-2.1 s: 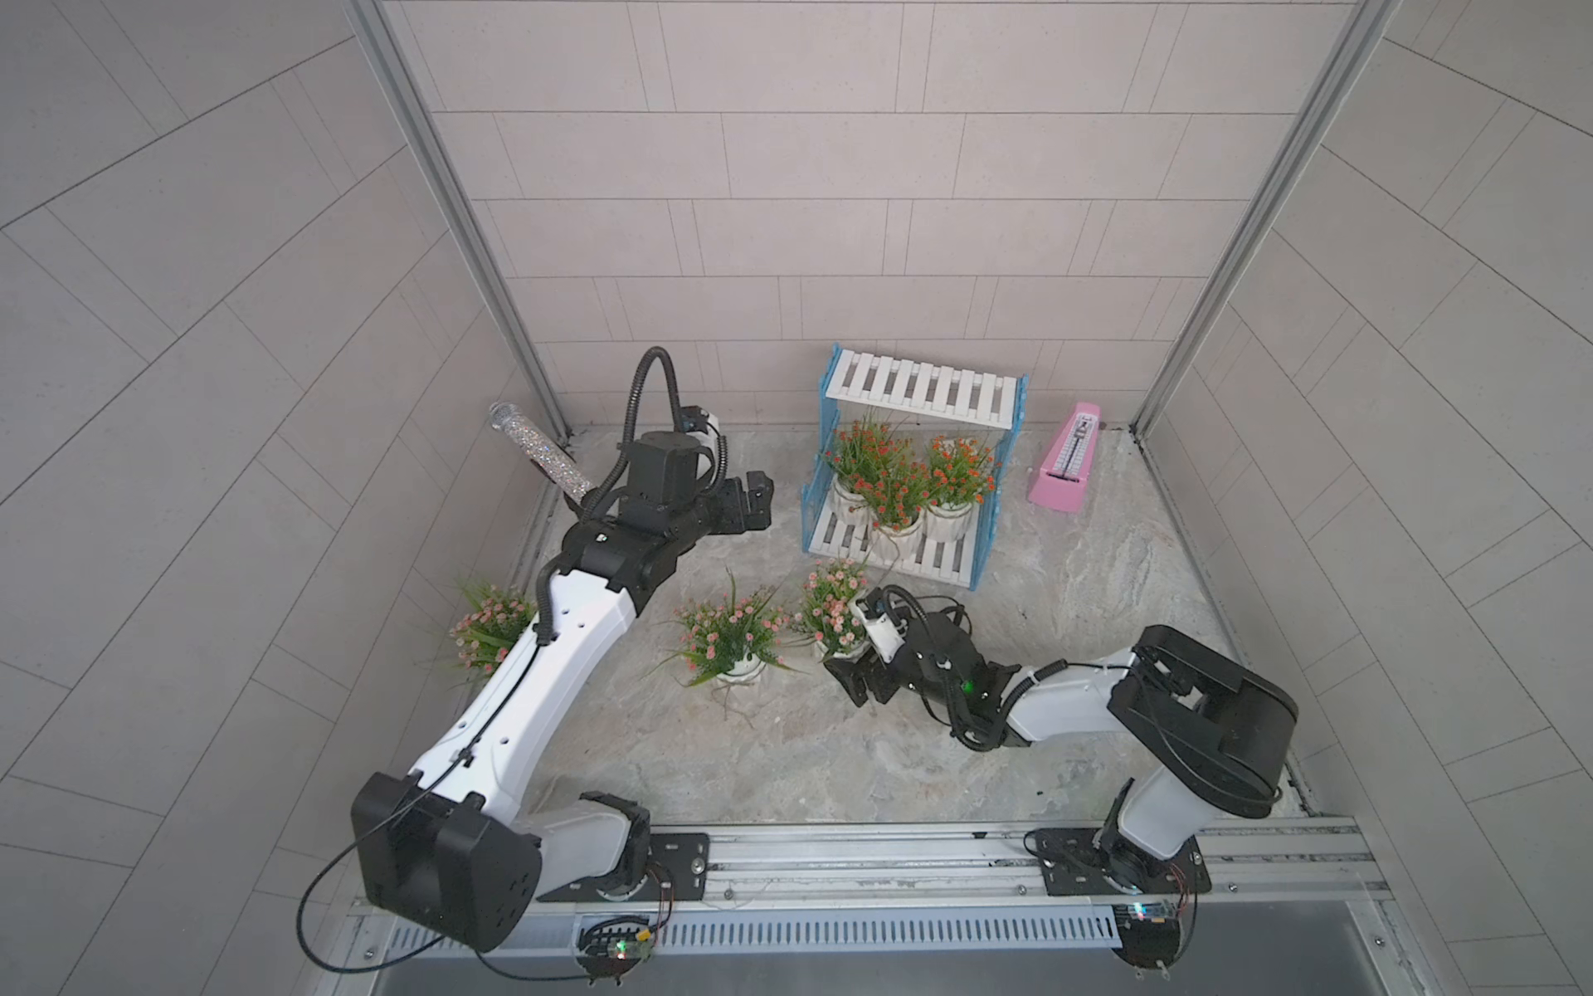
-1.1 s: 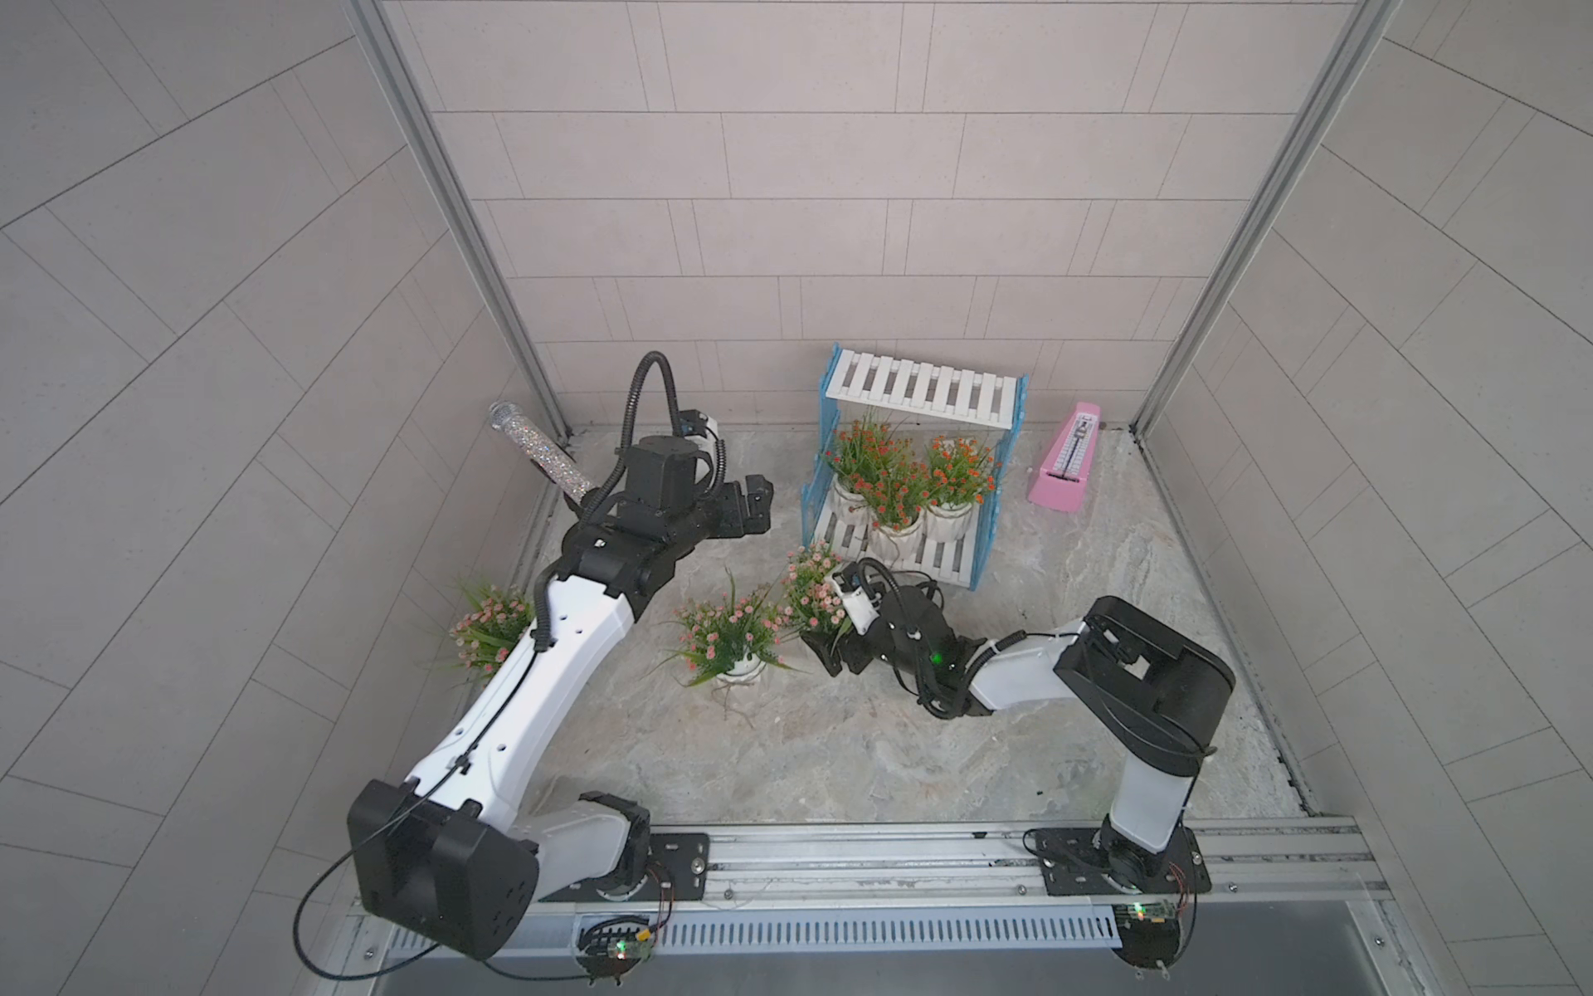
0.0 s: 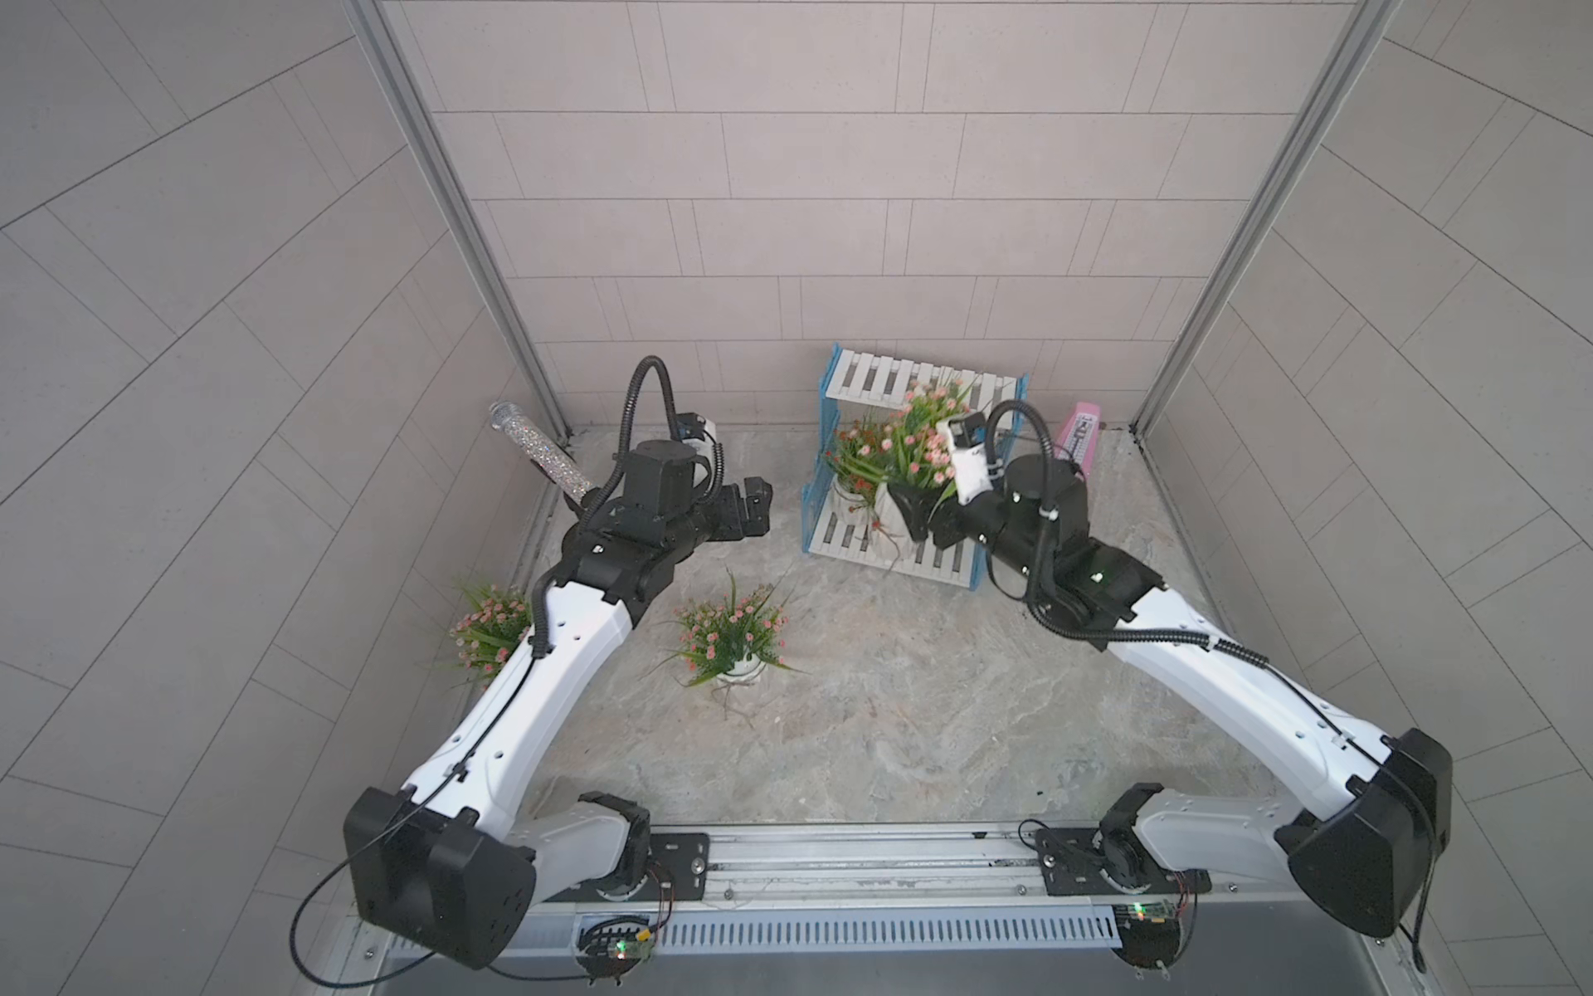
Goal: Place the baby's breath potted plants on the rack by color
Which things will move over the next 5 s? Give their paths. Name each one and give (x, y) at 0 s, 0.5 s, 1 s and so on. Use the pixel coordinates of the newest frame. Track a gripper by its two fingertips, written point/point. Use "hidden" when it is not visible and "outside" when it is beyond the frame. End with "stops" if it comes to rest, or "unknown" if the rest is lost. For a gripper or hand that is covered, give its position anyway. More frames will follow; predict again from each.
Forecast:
pink baby's breath potted plant: (919, 463) (966, 336) (973, 326) (988, 332) (991, 333) stops
left gripper: (769, 488)/(767, 523) (782, 498)/(777, 535) (801, 510)/(796, 548) stops
right gripper: (889, 488)/(928, 483) (938, 361)/(976, 361) (948, 349)/(986, 349) (963, 355)/(1000, 355) (965, 355)/(1003, 355) (964, 354)/(1003, 354) (962, 354)/(1003, 354) (961, 357)/(1004, 357) (963, 365)/(1008, 364) (968, 373)/(1013, 371) (986, 393)/(1026, 388)

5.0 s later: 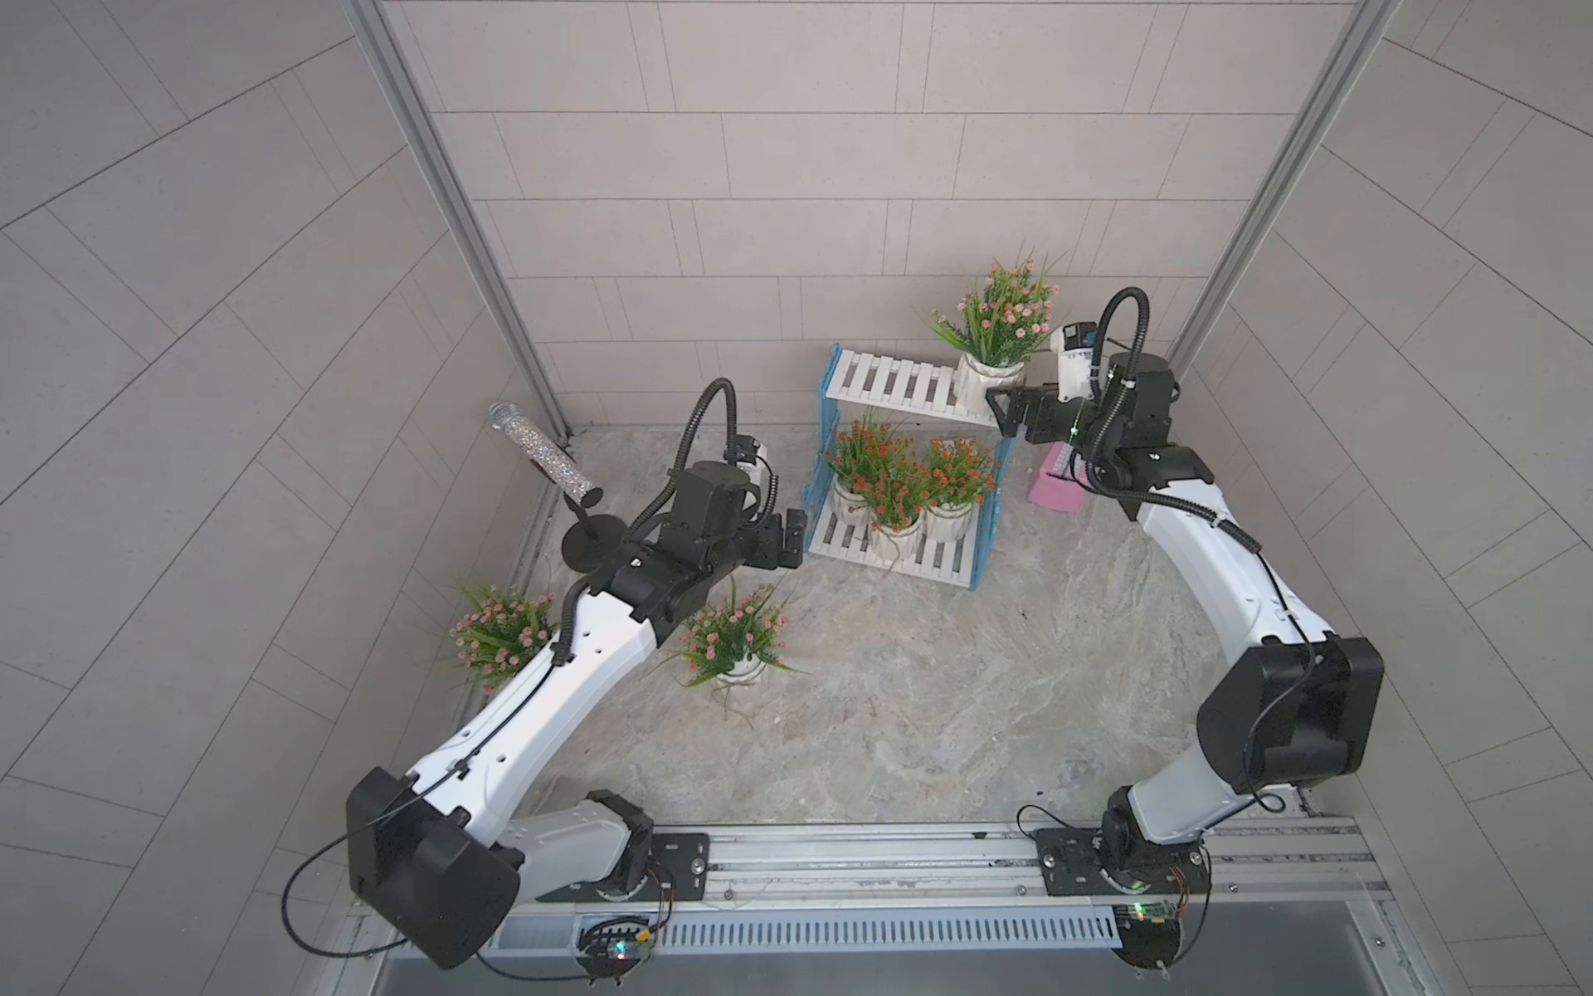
pink baby's breath potted plant: (732, 640) (732, 640) (732, 640) (728, 642) (719, 647) (714, 650) (767, 635) (833, 616) (899, 598) (909, 583) (918, 568)
left gripper: (804, 518)/(799, 558) (788, 506)/(786, 546) (742, 494)/(749, 534) (717, 503)/(729, 543) (717, 503)/(729, 543) (719, 503)/(731, 543) (745, 504)/(752, 542) (777, 505)/(778, 541) (809, 505)/(804, 540) (811, 512)/(806, 548) (812, 519)/(807, 555)
right gripper: (986, 393)/(1026, 388) (944, 526)/(981, 512) (823, 677)/(863, 630) (760, 704)/(798, 655) (724, 696)/(760, 650) (703, 690)/(736, 651) (752, 673)/(787, 642) (814, 651)/(853, 630) (876, 630)/(919, 618) (886, 615)/(928, 604) (896, 600)/(938, 591)

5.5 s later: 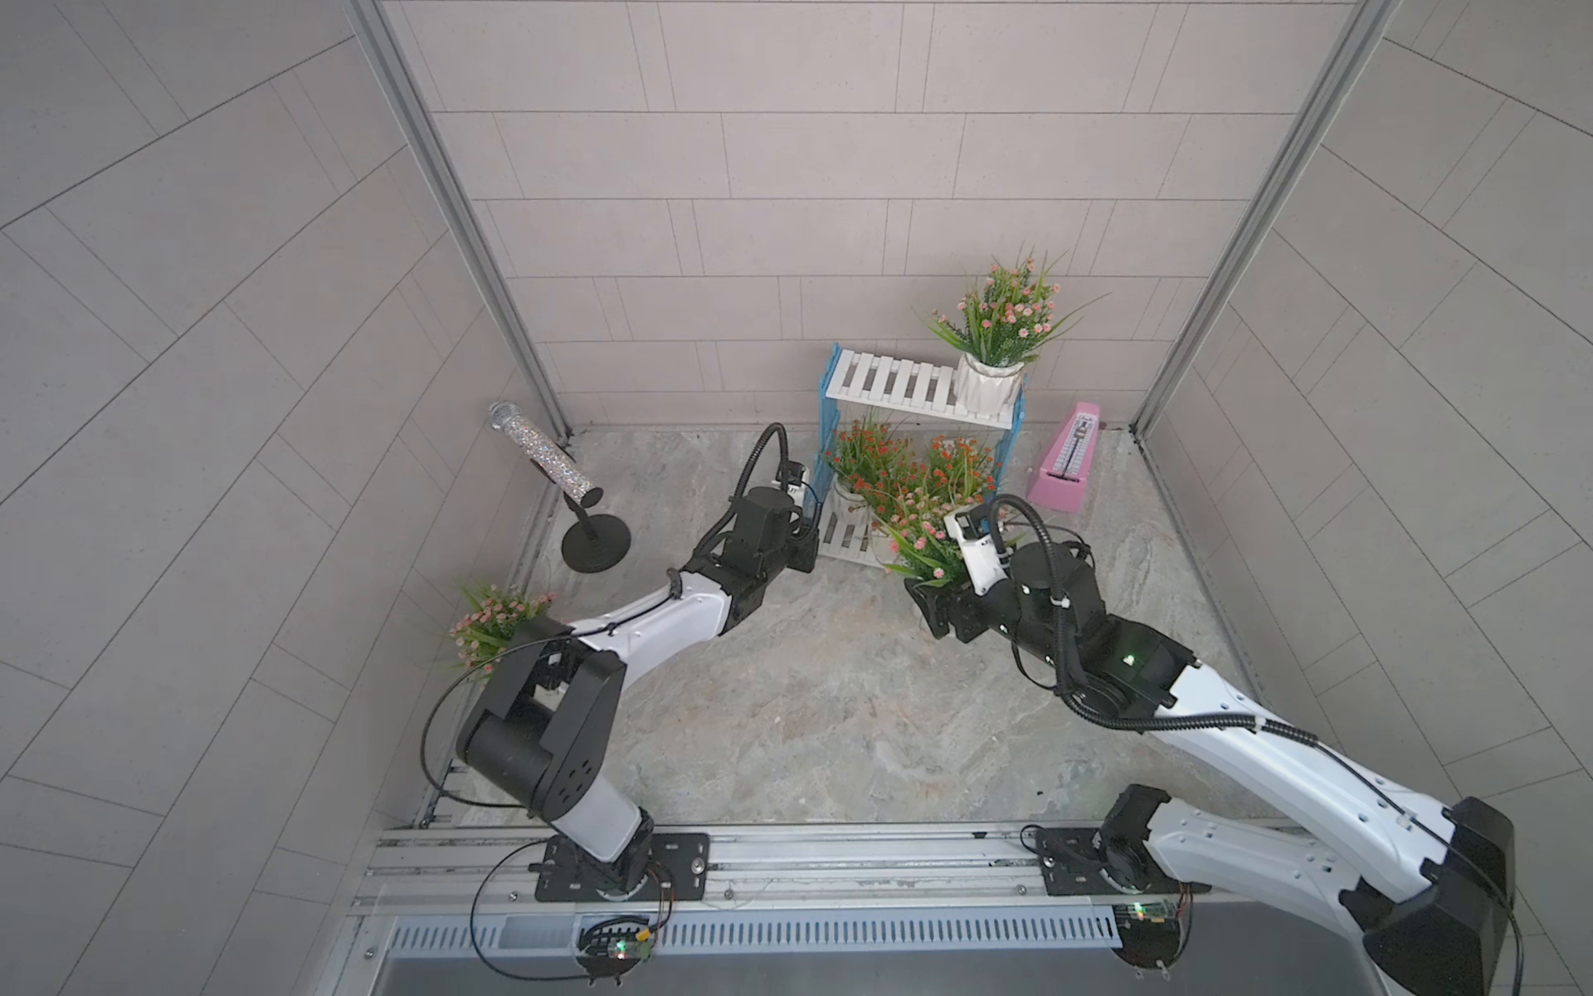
pink baby's breath potted plant: (928, 553) (874, 453) (879, 378) (882, 345) (875, 329) (872, 328) (876, 326) (877, 326) (883, 328) stops
left gripper: (814, 525)/(809, 563) (796, 513)/(794, 553) (799, 513)/(796, 555) (805, 516)/(803, 558) (810, 519)/(807, 561) (811, 520)/(809, 563) (811, 520)/(809, 563) (812, 521)/(809, 563) (818, 525)/(816, 565) (821, 525)/(819, 565) (824, 455)/(821, 493)
right gripper: (906, 585)/(948, 578) (861, 481)/(901, 473) (854, 403)/(894, 398) (857, 368)/(897, 365) (850, 351)/(890, 348) (847, 347)/(890, 343) (849, 334)/(894, 331) (849, 333)/(894, 330) (849, 318)/(894, 316) (864, 303)/(909, 299) (958, 357)/(991, 364)

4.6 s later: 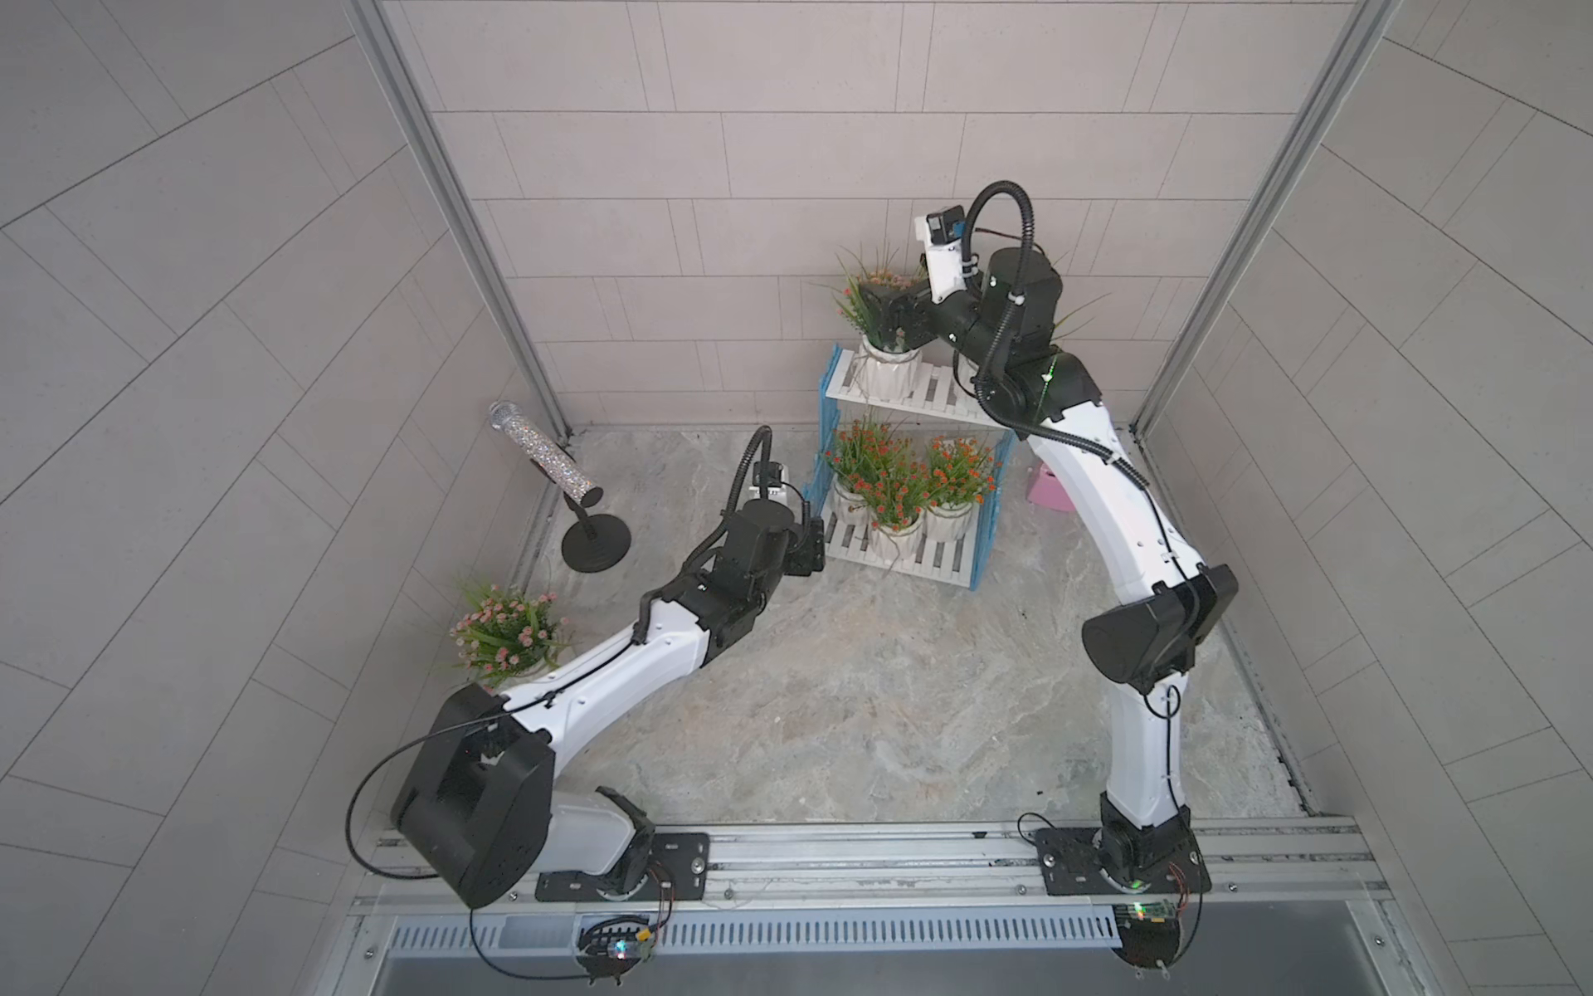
pink baby's breath potted plant: (889, 329) (890, 329) (891, 329) (899, 331) (914, 334) (926, 337) stops
left gripper: (821, 525)/(819, 565) (824, 444)/(822, 481) (834, 370)/(829, 406) (864, 358)/(853, 397) (879, 356)/(869, 396) (889, 357)/(877, 396) (858, 358)/(852, 396) (747, 413)/(754, 446) (685, 554)/(696, 578) (573, 616)/(594, 656) (536, 633)/(558, 673)
right gripper: (866, 301)/(911, 296) (973, 365)/(1003, 375) (1065, 423)/(1082, 445) (1061, 432)/(1079, 451) (1057, 433)/(1077, 451) (1061, 432)/(1080, 451) (1064, 432)/(1083, 452) (1026, 467)/(1055, 476) (951, 553)/(997, 538) (909, 608)/(958, 577) (906, 608)/(956, 575)

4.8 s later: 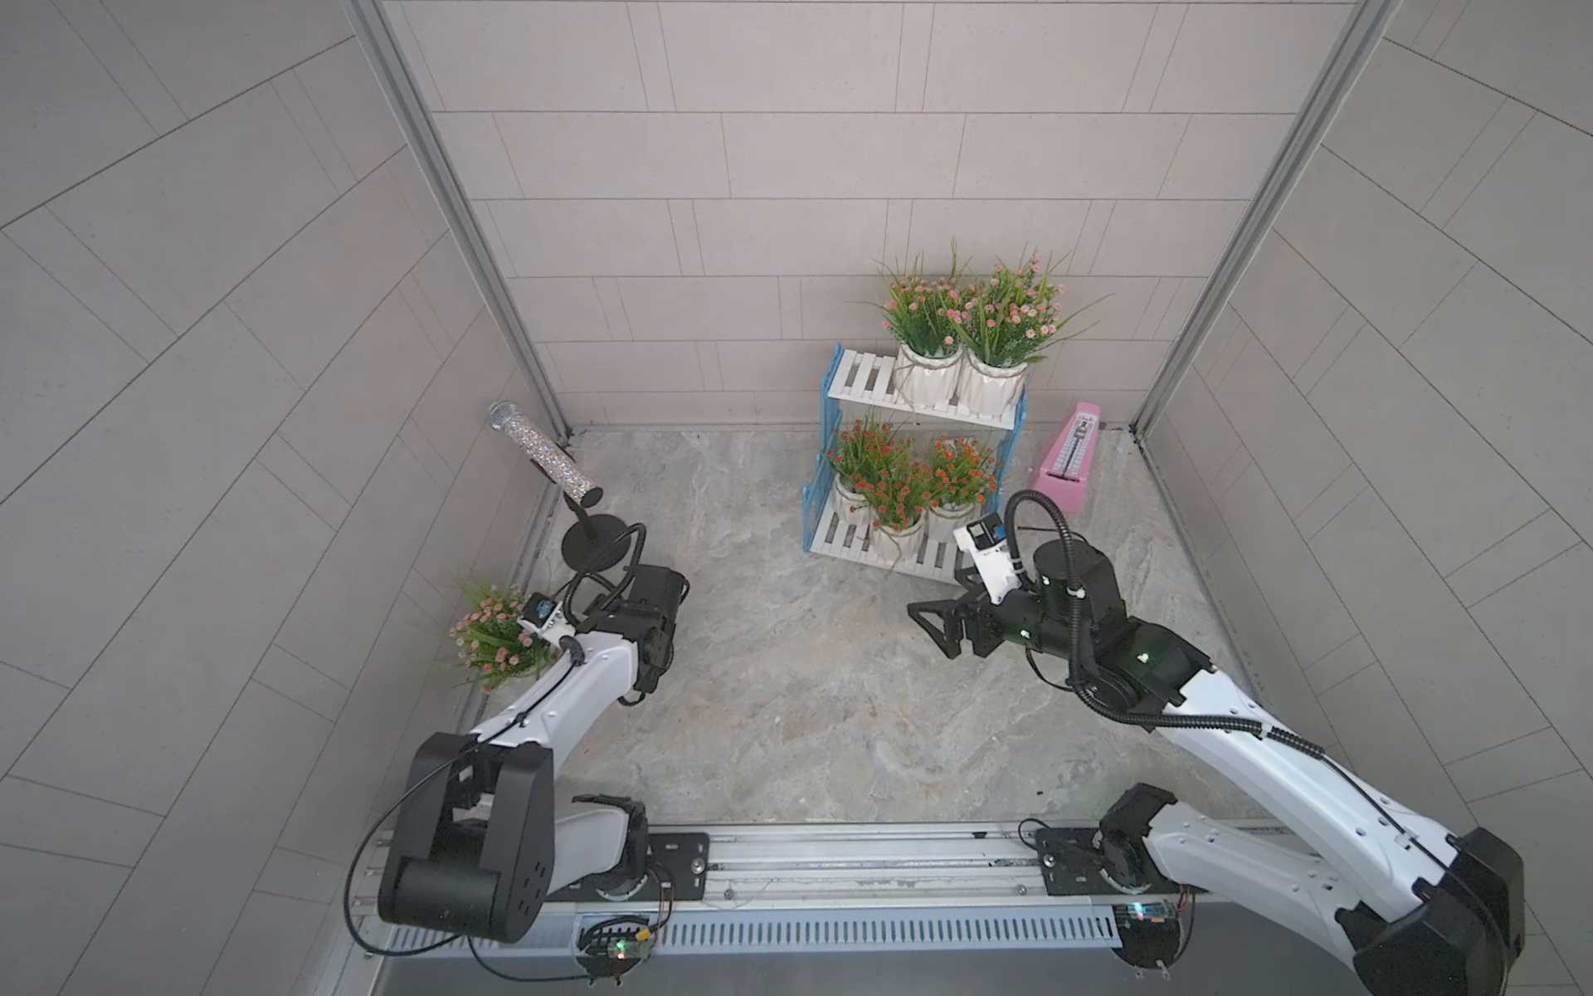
pink baby's breath potted plant: (505, 637) (505, 637) (505, 637) (503, 637) (501, 639) (500, 640) (498, 637) (498, 635) (504, 633) (544, 617) (620, 588)
left gripper: (540, 632)/(562, 672) (528, 634)/(550, 676) (515, 635)/(537, 677) (508, 635)/(532, 677) (502, 636)/(527, 679) (498, 637)/(523, 680) (495, 640)/(520, 675) (495, 640)/(520, 672) (502, 637)/(527, 670) (542, 618)/(567, 653) (617, 594)/(643, 626)

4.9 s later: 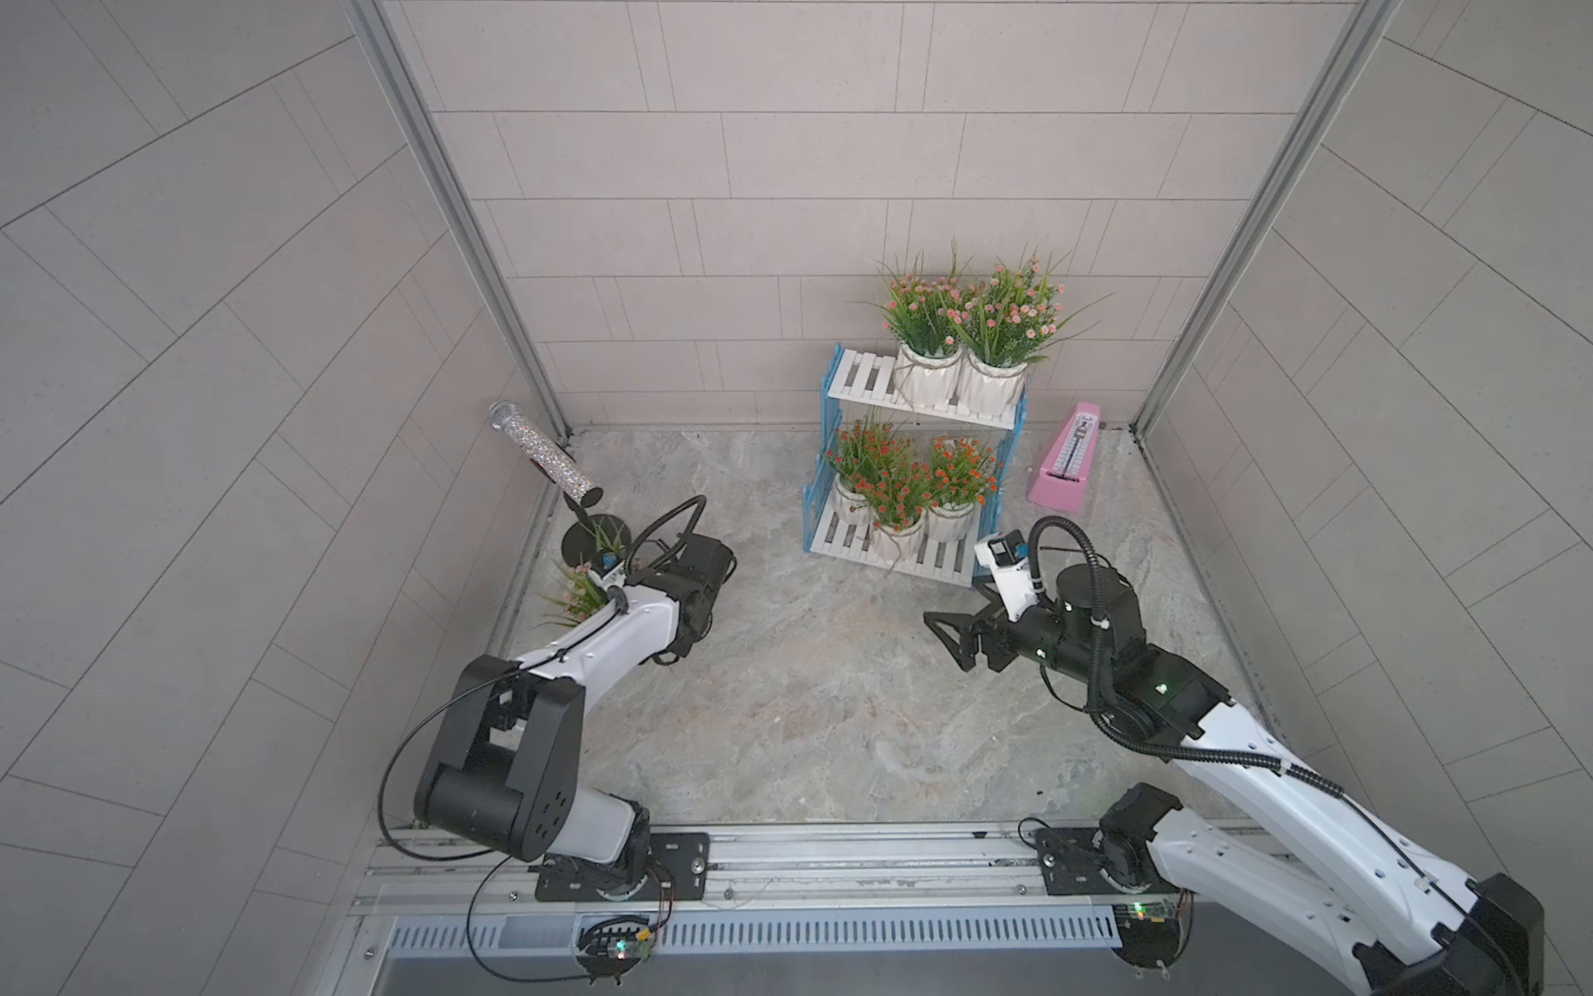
pink baby's breath potted plant: (600, 585) (699, 598) (799, 610) (838, 613) (844, 614) (844, 615) (842, 607) (840, 593) (839, 583) (831, 563) (839, 583)
left gripper: (600, 590)/(622, 625) (687, 612)/(724, 630) (774, 633)/(826, 634) (801, 636)/(871, 644) (800, 648)/(877, 664) (801, 647)/(874, 664) (804, 633)/(874, 650) (804, 619)/(874, 630) (804, 605)/(871, 615) (801, 588)/(864, 598) (806, 605)/(869, 615)
right gripper: (923, 615)/(976, 588) (948, 608)/(1003, 584) (973, 601)/(1030, 581) (976, 602)/(1035, 580) (978, 604)/(1037, 582) (976, 605)/(1034, 583) (973, 604)/(1030, 582) (968, 603)/(1025, 581) stops

